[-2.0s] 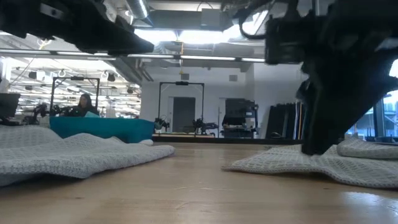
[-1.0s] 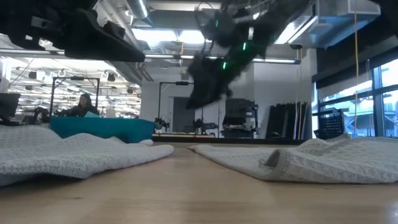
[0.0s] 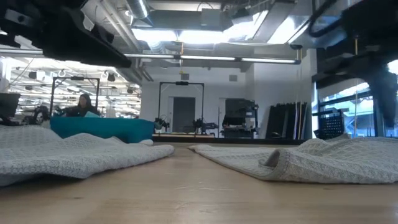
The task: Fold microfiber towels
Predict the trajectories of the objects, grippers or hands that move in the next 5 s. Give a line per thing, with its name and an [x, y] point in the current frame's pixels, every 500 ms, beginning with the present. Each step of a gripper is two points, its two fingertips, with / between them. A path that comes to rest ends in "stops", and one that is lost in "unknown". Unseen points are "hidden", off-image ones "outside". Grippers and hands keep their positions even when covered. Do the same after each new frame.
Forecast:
white waffle-weave towel: [317, 160] [317, 160] [302, 128] [295, 168] [298, 170] stops
robot's left gripper: [130, 64]/[122, 63] [123, 78]/[117, 75] [114, 79]/[106, 75] [113, 78]/[105, 73] [114, 76]/[106, 72] [124, 36]/[113, 28] [168, 53]/[152, 40] [173, 123]/[161, 96] [193, 155]/[190, 139] [182, 156]/[178, 136] [193, 172]/[190, 151]
robot's right gripper: outside outside [353, 77]/[350, 78] outside outside outside outside outside stops

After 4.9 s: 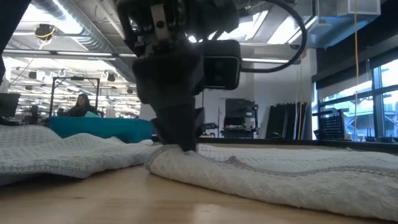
white waffle-weave towel: [298, 171] [302, 172] [299, 170] [297, 168] [295, 164] [290, 152] [286, 141] [283, 132] stops
robot's left gripper: [191, 168]/[188, 148] [221, 161]/[219, 137] [230, 171]/[229, 155] [227, 173]/[222, 167] [242, 117]/[242, 117] [225, 112]/[225, 112] [218, 75]/[218, 75] [215, 64]/[215, 64] [214, 62]/[214, 62] [203, 61]/[203, 61] [202, 81]/[202, 81]

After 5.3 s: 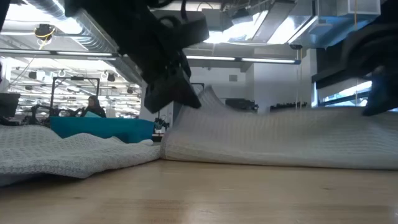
white waffle-weave towel: [285, 138] [286, 143] [286, 146] [286, 149] [286, 152] [286, 153] [286, 153] [286, 153] [286, 153] [286, 153] [287, 149]
robot's left gripper: [199, 106]/[199, 106] [200, 114]/[200, 114] [201, 119]/[201, 119] [199, 124]/[201, 127] [198, 122]/[200, 127] [197, 102]/[195, 107] [160, 51]/[152, 53] [126, 52]/[118, 55] [113, 46]/[104, 47] [108, 42]/[100, 42] [114, 39]/[107, 40]
robot's right gripper: [370, 114]/[369, 113] [328, 111]/[327, 109] [329, 126]/[329, 125] [325, 124]/[324, 123] [331, 123]/[329, 110] [317, 94]/[317, 80] [270, 121]/[268, 111] [206, 125]/[209, 118] [179, 157]/[183, 144] [178, 160]/[182, 149] [181, 142]/[181, 141]

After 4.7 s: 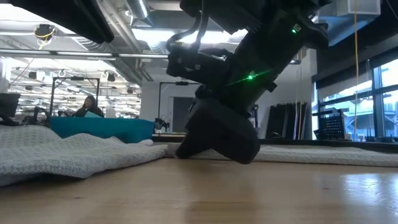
white waffle-weave towel: [286, 153] [288, 146] [290, 138] [292, 131] [289, 127] [289, 120] [292, 117] [295, 117] [314, 114] [328, 116] [330, 113]
robot's left gripper: [111, 40]/[104, 41] [115, 39]/[108, 40] [122, 35]/[115, 37] outside [186, 74]/[157, 79] [210, 89]/[189, 90] [246, 63]/[231, 43] [247, 129]/[242, 130] [215, 156]/[203, 169] [208, 157]/[198, 172] [194, 162]/[193, 164]
robot's right gripper: [182, 158]/[183, 156] [187, 121]/[187, 120] [255, 107]/[255, 107] [272, 70]/[272, 71] [246, 49]/[247, 50] [263, 37]/[263, 38] [272, 36]/[272, 37] [270, 36]/[270, 36] [316, 28]/[316, 29] [342, 29]/[341, 30] [371, 41]/[369, 42]

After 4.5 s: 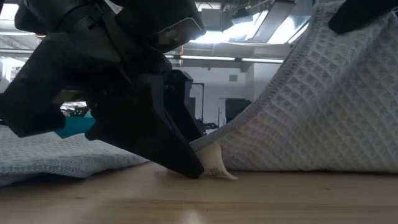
white waffle-weave towel: [328, 116] [330, 113] [331, 110] [333, 107] [342, 127] [345, 138] [344, 141] [341, 148] [339, 157] stops
robot's left gripper: [208, 157]/[198, 172] [194, 162]/[193, 164] [212, 52]/[212, 52] [263, 39]/[263, 39] [310, 84]/[310, 84] [308, 99]/[308, 99] [304, 105]/[304, 105] [299, 106]/[300, 109] [299, 107]/[301, 113] [295, 104]/[295, 113] [268, 110]/[268, 120]
robot's right gripper: [342, 29]/[341, 30] [371, 41]/[369, 42] outside outside outside outside outside outside outside outside outside

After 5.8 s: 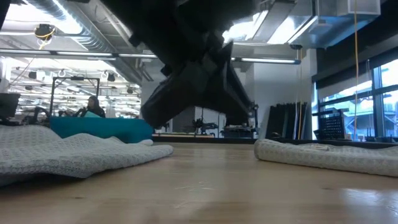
white waffle-weave towel: [338, 157] [342, 149] [342, 137] [334, 131] [330, 130] [329, 127] [272, 108] [201, 84] [160, 80] [141, 88] [121, 96]
robot's left gripper: [247, 105]/[246, 115] [296, 70]/[294, 80] [323, 73]/[314, 96] [321, 101]/[315, 124] [323, 96]/[325, 114] [324, 105]/[324, 107] [295, 83]/[295, 83] [215, 28]/[215, 28] [162, 40]/[162, 40] [119, 55]/[119, 55] [130, 67]/[130, 67]
robot's right gripper: outside outside [375, 115]/[373, 114] [357, 100]/[355, 99] [348, 97]/[346, 97] [341, 93]/[339, 93] [350, 73]/[336, 69] outside [323, 47]/[319, 38] [310, 75]/[310, 62] [301, 78]/[303, 66]

